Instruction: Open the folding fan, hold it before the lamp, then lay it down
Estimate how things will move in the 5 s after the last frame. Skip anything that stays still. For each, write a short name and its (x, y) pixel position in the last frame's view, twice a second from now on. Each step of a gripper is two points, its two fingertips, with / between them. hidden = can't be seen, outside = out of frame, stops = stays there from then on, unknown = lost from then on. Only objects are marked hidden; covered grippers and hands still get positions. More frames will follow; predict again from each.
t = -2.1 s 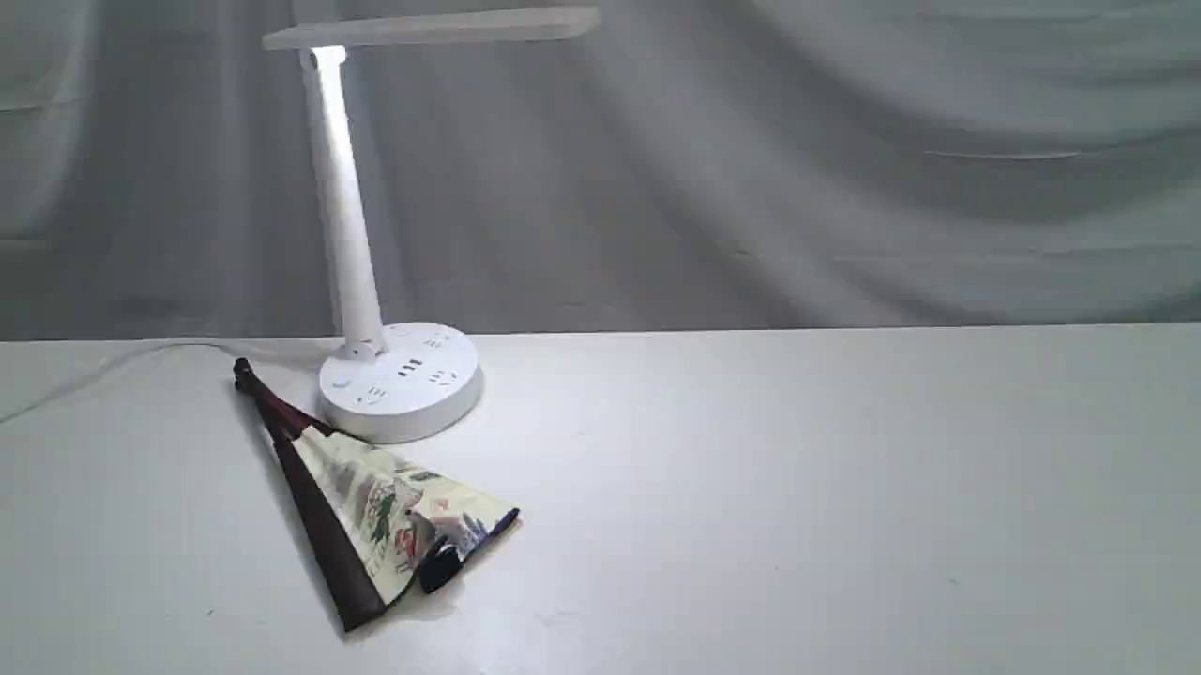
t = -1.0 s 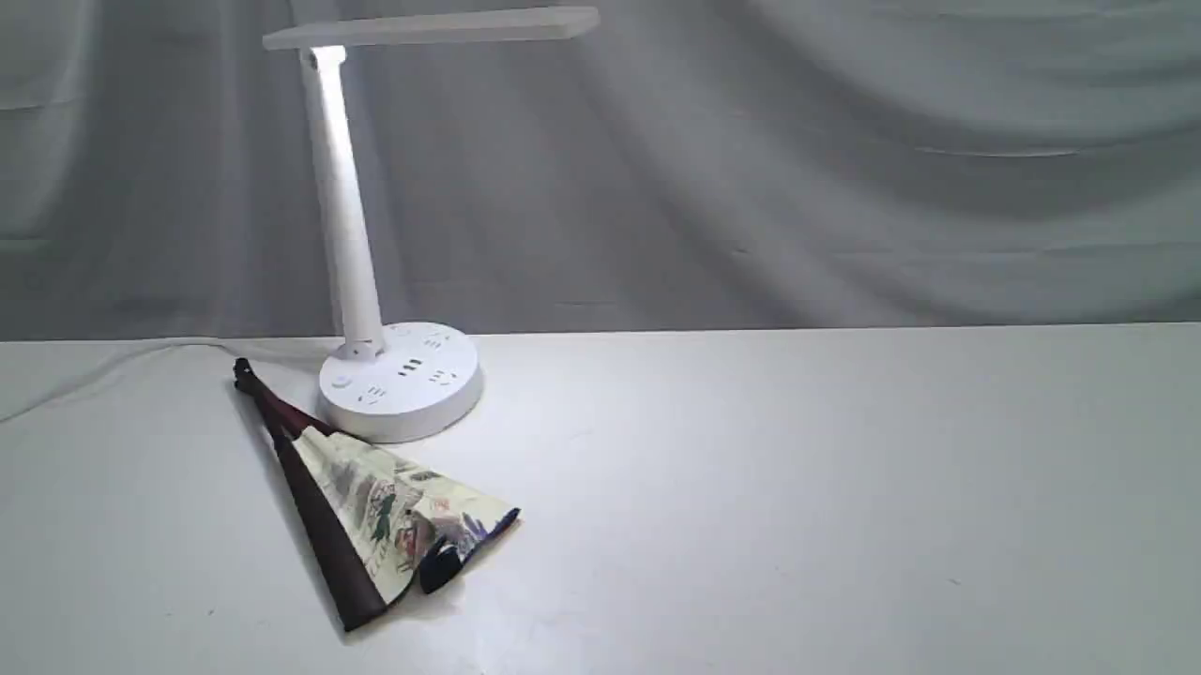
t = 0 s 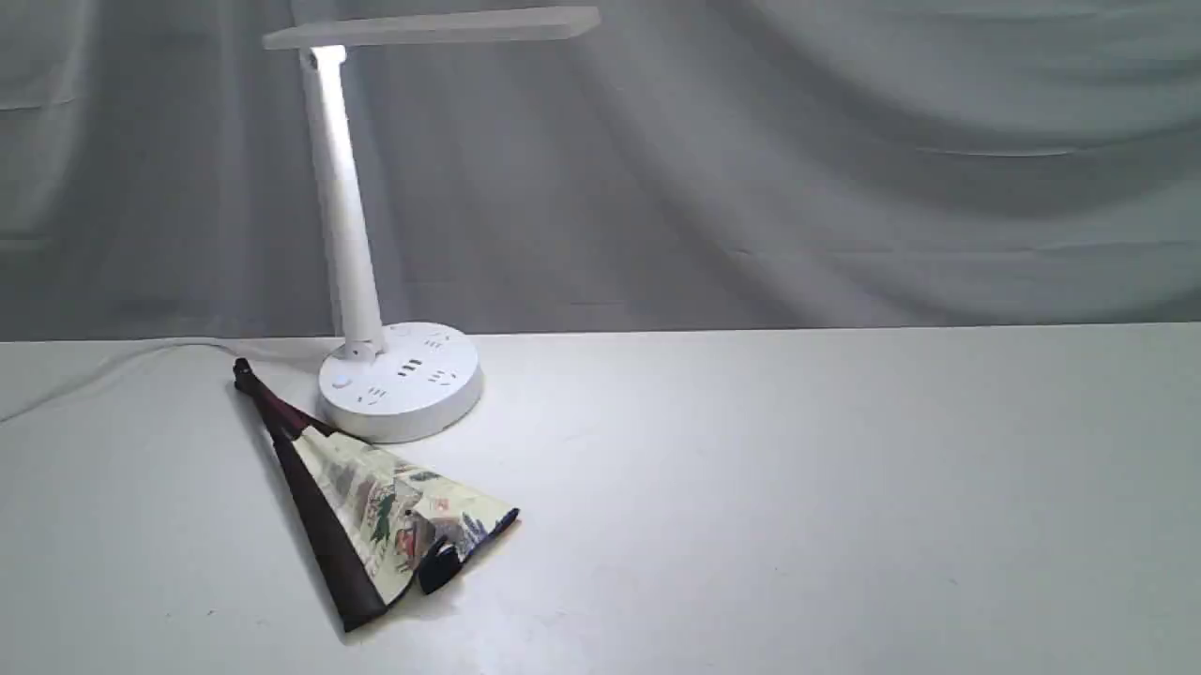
robot's left gripper: outside outside outside outside/(44, 499) (83, 489)/(166, 471) (276, 464)/(346, 448) (339, 503)/(403, 472) (330, 522)/(400, 497) (358, 488)/(421, 455) (340, 499)/(405, 471) (373, 533)/(431, 493)
robot's right gripper: outside outside outside (1093, 528)/(1143, 525) (1087, 533)/(1136, 530) (1087, 534)/(1136, 531) (1087, 534)/(1136, 531) (1087, 536)/(1135, 532) (1086, 536)/(1135, 532) (1066, 533)/(1113, 529) (1059, 525)/(1105, 519)

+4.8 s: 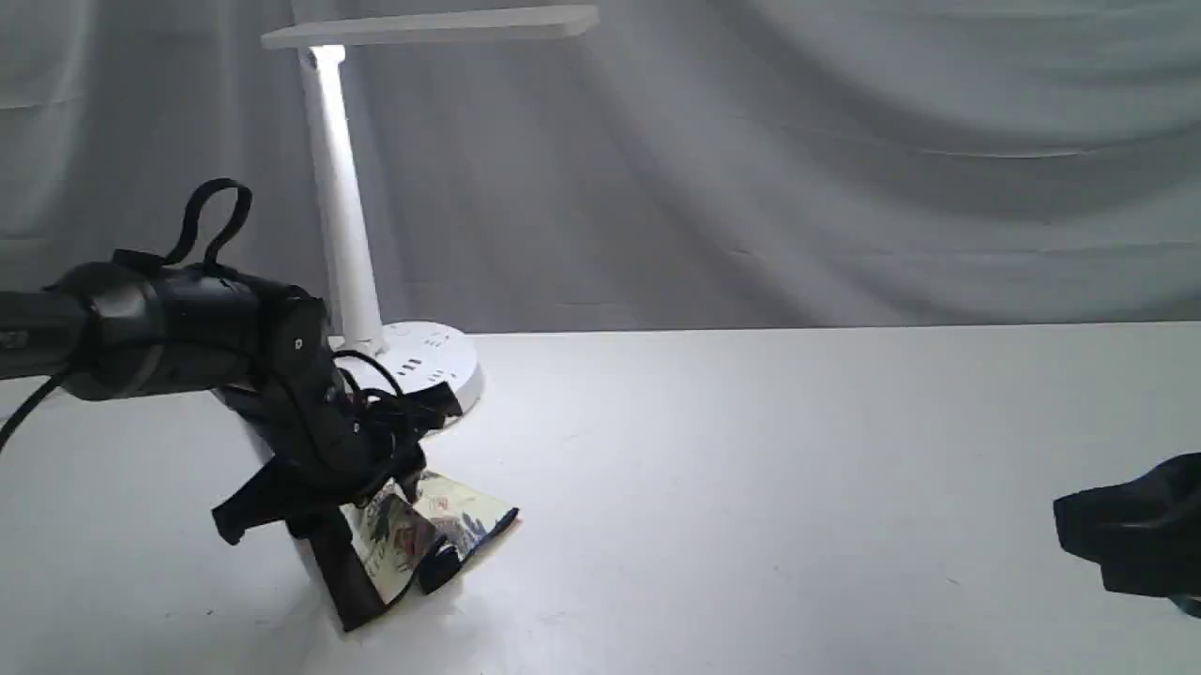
folding paper fan: (375, 506) (379, 512) (379, 534) (413, 581) (480, 598) (533, 611) stops
robot's left gripper: (355, 530)/(416, 493) (388, 528)/(422, 503) (387, 559)/(418, 534) (422, 614)/(455, 588) (466, 659)/(499, 631) (560, 654)/(588, 621) (553, 662)/(592, 621) (505, 607)/(552, 575) (382, 511)/(436, 501) (225, 473)/(283, 468) (168, 474)/(226, 473)
robot's right gripper: (1059, 525)/(1105, 519) (1059, 525)/(1105, 518) (1058, 524)/(1104, 518) (1058, 524)/(1104, 518) (1058, 524)/(1104, 518) (1057, 527)/(1103, 520) (1056, 531)/(1101, 524) (1050, 520)/(1095, 515) (1016, 507)/(1059, 503) (810, 614)/(849, 599) (625, 626)/(663, 611)

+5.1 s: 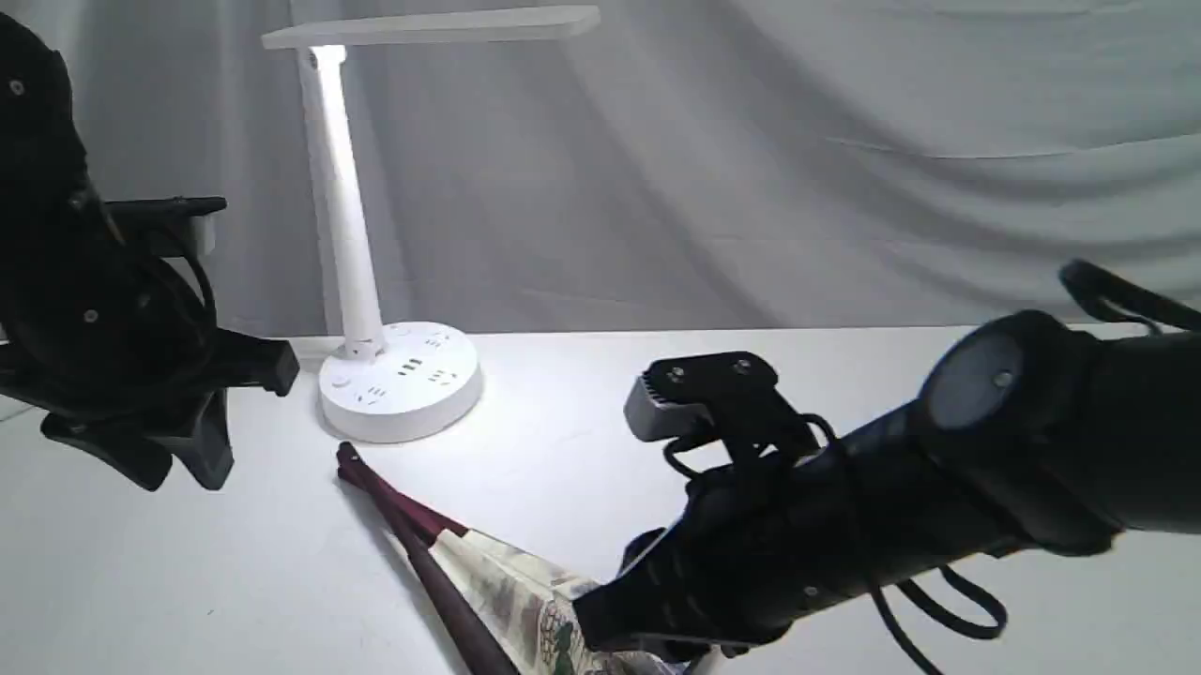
folding paper fan: (533, 611) (533, 613) (533, 614) (562, 605) (612, 589) (636, 558) (660, 527) stops
robot's left gripper: (168, 474)/(226, 473) (168, 474)/(226, 473) (168, 475)/(226, 474) (168, 475)/(227, 475) (169, 475)/(226, 475) (172, 474)/(228, 476) (235, 430)/(281, 439) (310, 474)/(345, 479) (396, 420)/(396, 420) (419, 425)/(419, 425) (418, 489)/(418, 489)
robot's right gripper: (592, 626)/(638, 610) (545, 631)/(599, 601) outside/(621, 657) outside/(678, 640) (735, 630)/(749, 576) (757, 532)/(774, 482) (737, 476)/(767, 433) (677, 541)/(710, 531) (681, 557)/(681, 557) (683, 592)/(683, 592) (716, 570)/(716, 570)

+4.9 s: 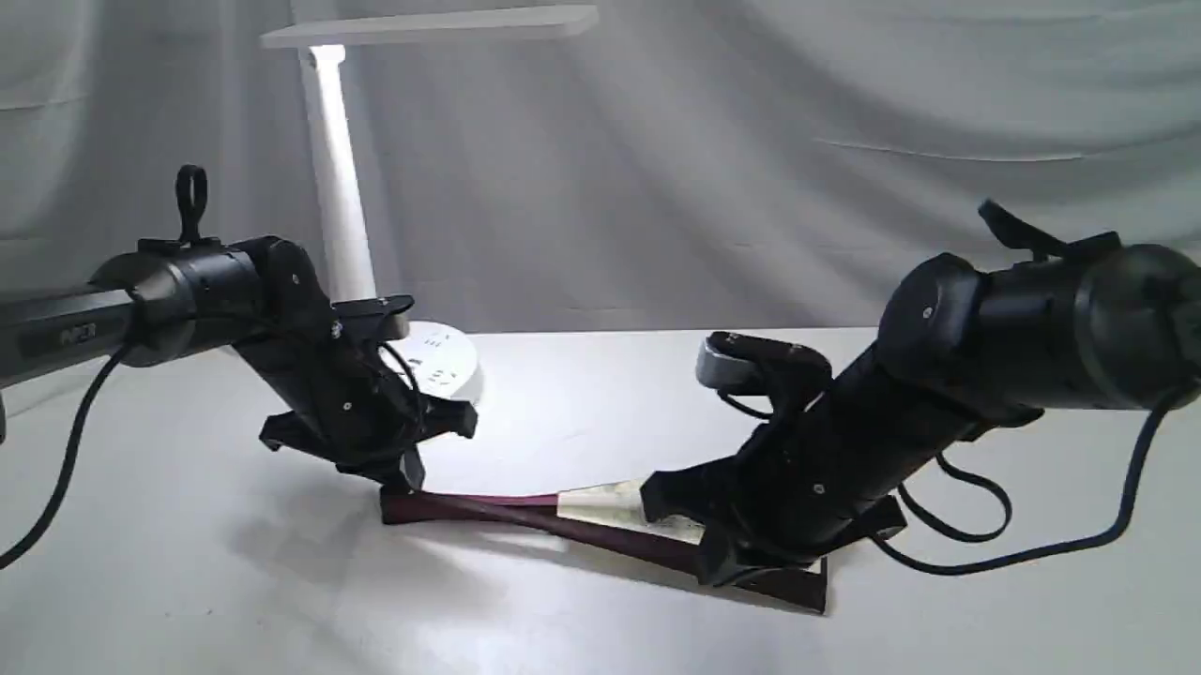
robot's left gripper: (419, 479)/(419, 479) (429, 513)/(429, 513) (461, 549)/(462, 549) (525, 577)/(525, 577) (476, 537)/(477, 537) (336, 458)/(342, 458) (256, 498)/(261, 498) (251, 518)/(257, 518) stops
robot's right gripper: (702, 574)/(702, 574) (777, 570)/(777, 570) (754, 537)/(754, 537) (776, 458)/(776, 458) (753, 475)/(753, 475) (636, 551)/(644, 554) (604, 552)/(621, 564) (611, 515)/(654, 573) (583, 542)/(618, 606) (608, 538)/(639, 601) (612, 558)/(628, 593)

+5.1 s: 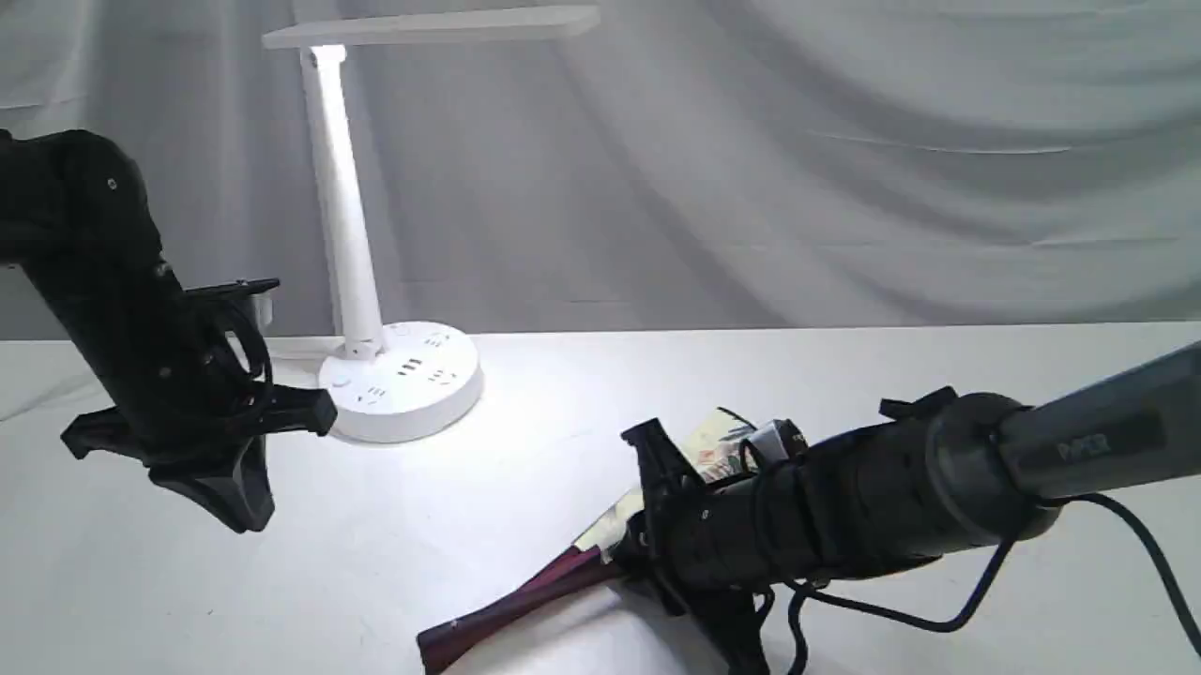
folding paper fan: (661, 519) (644, 511) (634, 491) (641, 436) (644, 419) (641, 429) (640, 429) (640, 429) (640, 429) (638, 429) (619, 439)
robot's left gripper: (259, 517)/(265, 517) (259, 517)/(265, 517) (259, 517)/(265, 517) (284, 512)/(289, 511) (306, 460)/(311, 461) (262, 424)/(269, 425) (172, 459)/(179, 459) (247, 481)/(280, 473) (446, 463)/(486, 422) (557, 474)/(567, 414) (580, 476)/(581, 431)
robot's right gripper: (613, 563)/(624, 589) (605, 559)/(616, 579) (607, 521)/(612, 529) (623, 453)/(626, 460) (645, 456)/(648, 463) (645, 467)/(648, 474) (645, 468)/(648, 475) (645, 468)/(648, 475) (645, 468)/(648, 475) (642, 469)/(644, 476) (624, 478)/(627, 485)

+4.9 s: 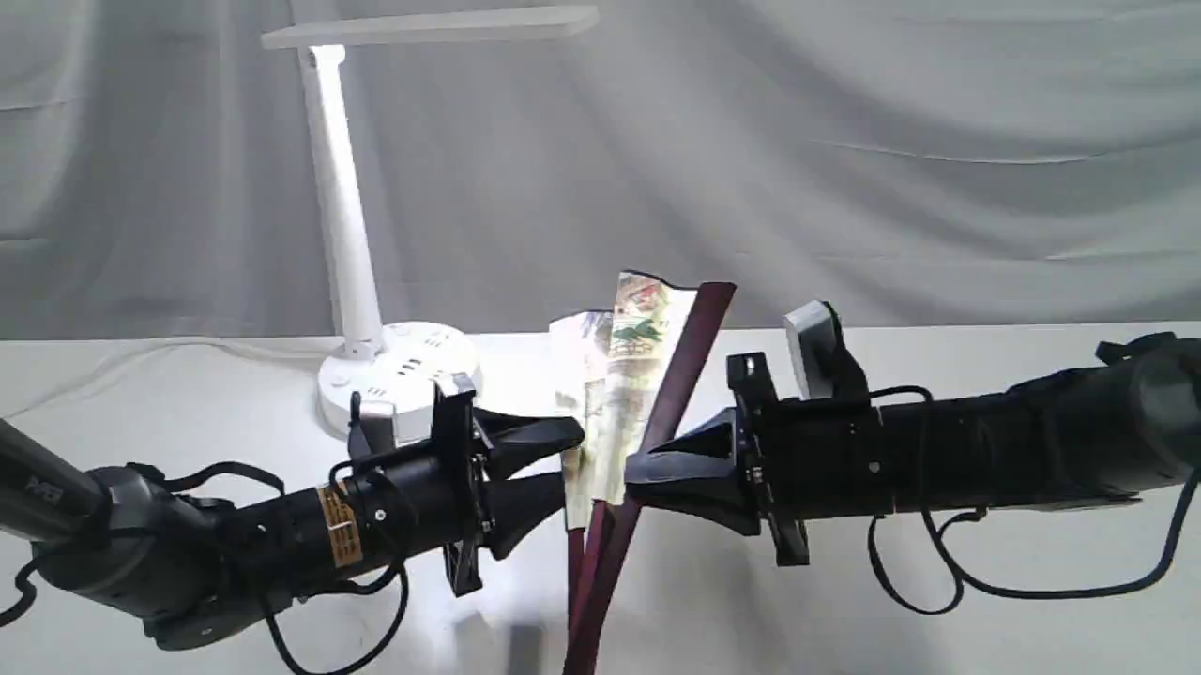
folding paper fan: (619, 439) (619, 439) (595, 450) (596, 459) (598, 469) (600, 472) (599, 469) (599, 452) (603, 424) (611, 399) (620, 390)
robot's left gripper: (580, 482)/(581, 424) (579, 473)/(579, 418) (579, 461)/(579, 430) (579, 443)/(579, 441) (577, 442)/(577, 440) (579, 447)/(579, 444) (578, 446)/(578, 444) (573, 438)/(573, 436) (560, 403)/(560, 400) (542, 366)/(541, 363) (502, 351)/(502, 349)
robot's right gripper: (625, 478)/(628, 485) (624, 478)/(627, 485) (599, 490)/(602, 497) (595, 475)/(606, 506) (608, 449)/(628, 492) (622, 453)/(642, 490) (602, 424)/(618, 464) (606, 434)/(610, 445) (618, 415)/(621, 425) (672, 378)/(673, 388) (707, 362)/(708, 372)

